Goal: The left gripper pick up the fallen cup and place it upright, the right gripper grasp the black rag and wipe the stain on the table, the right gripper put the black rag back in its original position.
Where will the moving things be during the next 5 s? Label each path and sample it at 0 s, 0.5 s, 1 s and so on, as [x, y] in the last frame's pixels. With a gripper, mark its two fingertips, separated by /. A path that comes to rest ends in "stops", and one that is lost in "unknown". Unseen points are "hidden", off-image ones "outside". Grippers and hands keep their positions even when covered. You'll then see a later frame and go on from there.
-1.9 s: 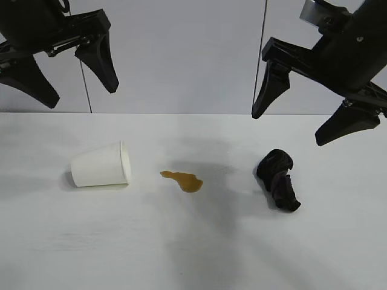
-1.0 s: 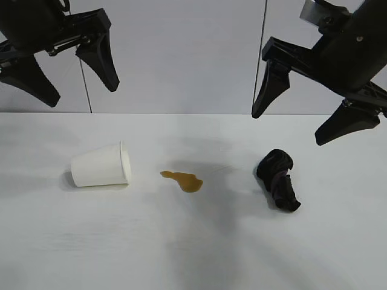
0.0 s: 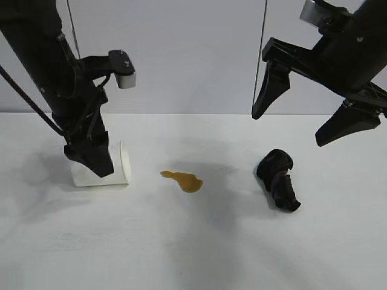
white paper cup: [101, 166] [111, 173] [111, 173] [110, 171] [116, 140] [100, 122] [104, 166] [105, 179] [97, 187] [93, 191] [93, 192]
robot's left gripper: [108, 154]/[112, 178] [117, 177]/[121, 201] [124, 173]/[132, 194] [123, 182]/[131, 199] [136, 165]/[141, 176] [121, 116]/[125, 125] [127, 167]/[128, 181] [127, 172]/[128, 187] [127, 180]/[129, 199] [124, 149]/[129, 167] [54, 134]/[83, 117]

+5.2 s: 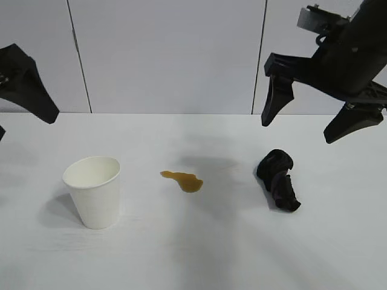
black rag: [278, 179] [279, 180] [279, 179] [251, 174] [170, 186] [190, 177] [234, 170] [252, 169] stops
robot's left gripper: [20, 142]/[55, 127] [9, 147]/[46, 133] [9, 147]/[46, 133] [9, 148]/[46, 133] [9, 149]/[46, 135] [8, 150]/[45, 136] [7, 148]/[44, 134] [11, 146]/[48, 131] [24, 140]/[60, 119] [26, 140]/[62, 118] [56, 138]/[92, 114]
robot's right gripper: [277, 130]/[316, 141] [272, 164]/[305, 168] [283, 188]/[292, 189] [253, 157]/[255, 157] [161, 177]/[163, 177] [199, 182]/[201, 182] [241, 177]/[242, 176] [253, 172]/[284, 169] [256, 110]/[297, 115] [261, 137]/[306, 147] [256, 132]/[300, 143]

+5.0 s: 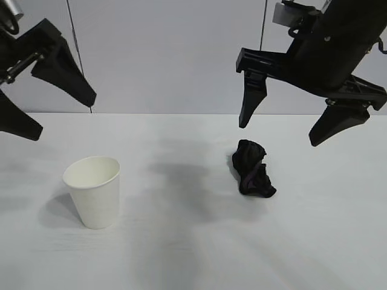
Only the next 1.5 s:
robot's left gripper: [56, 138]/[92, 114] [62, 132]/[102, 111] [77, 138]/[117, 118] [75, 137]/[114, 121]

